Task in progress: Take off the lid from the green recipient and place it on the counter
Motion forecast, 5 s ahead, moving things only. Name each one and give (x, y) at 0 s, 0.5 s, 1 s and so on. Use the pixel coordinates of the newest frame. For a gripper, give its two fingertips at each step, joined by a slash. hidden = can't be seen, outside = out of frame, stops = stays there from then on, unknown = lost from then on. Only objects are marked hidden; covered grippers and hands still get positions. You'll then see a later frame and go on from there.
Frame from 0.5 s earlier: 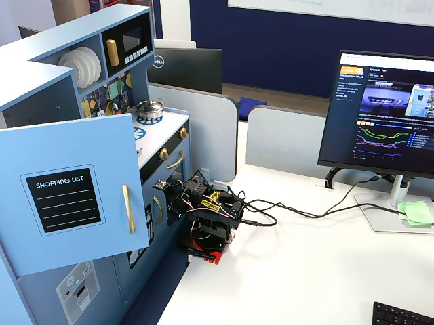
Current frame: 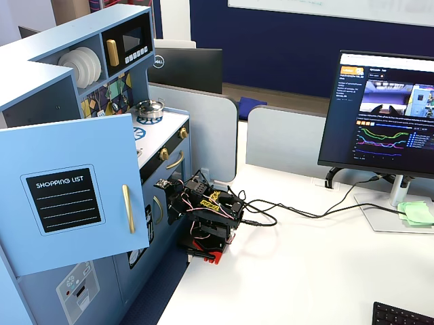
green lid: hidden hidden hidden hidden hidden hidden hidden hidden hidden (135, 116) (137, 130)
black robot gripper: (169, 225)/(170, 223) (146, 189)/(147, 186) (124, 153)/(125, 148) (120, 148)/(123, 137) (120, 145)/(126, 135) (121, 142)/(127, 133) (123, 137)/(129, 131) (125, 133)/(130, 129) (132, 128)/(136, 124) (141, 121)/(146, 118) (143, 134)/(147, 131)

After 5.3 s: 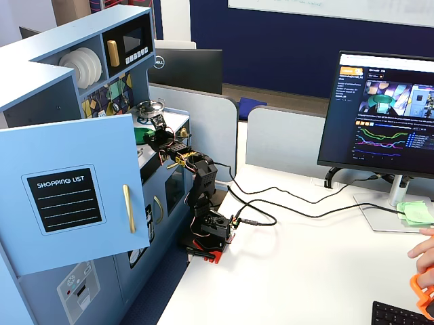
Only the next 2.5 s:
black robot gripper: (144, 139)/(149, 137) (139, 139)/(150, 134) (151, 170)/(158, 166) (163, 200)/(166, 198) (168, 217)/(170, 215) (169, 223)/(170, 221)

